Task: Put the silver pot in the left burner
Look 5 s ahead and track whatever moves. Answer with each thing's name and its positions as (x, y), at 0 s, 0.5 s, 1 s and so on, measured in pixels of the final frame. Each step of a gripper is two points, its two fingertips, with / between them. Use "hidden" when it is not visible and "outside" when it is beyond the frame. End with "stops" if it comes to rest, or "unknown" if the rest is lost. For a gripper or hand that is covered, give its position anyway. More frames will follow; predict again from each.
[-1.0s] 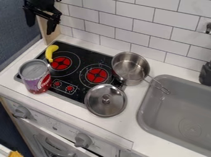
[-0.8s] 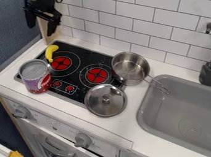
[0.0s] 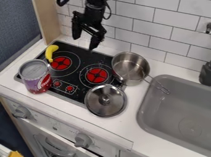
silver pot: (131, 69) (131, 69) (131, 69) (126, 70) (121, 72) (117, 72) (108, 62) (93, 51) (79, 46) (74, 49) (74, 56)
silver lid: (105, 100) (105, 100) (105, 100) (105, 101) (104, 103) (103, 106) stops
black robot gripper: (75, 39)/(91, 50) (94, 45)/(109, 57) (103, 50)/(116, 63) (103, 58)/(111, 65) (103, 65)/(106, 66) (100, 63)/(102, 64) (92, 50)/(95, 51) (77, 40)/(80, 41) (62, 38)/(65, 38) (57, 43)/(60, 43) (57, 53)/(60, 53)

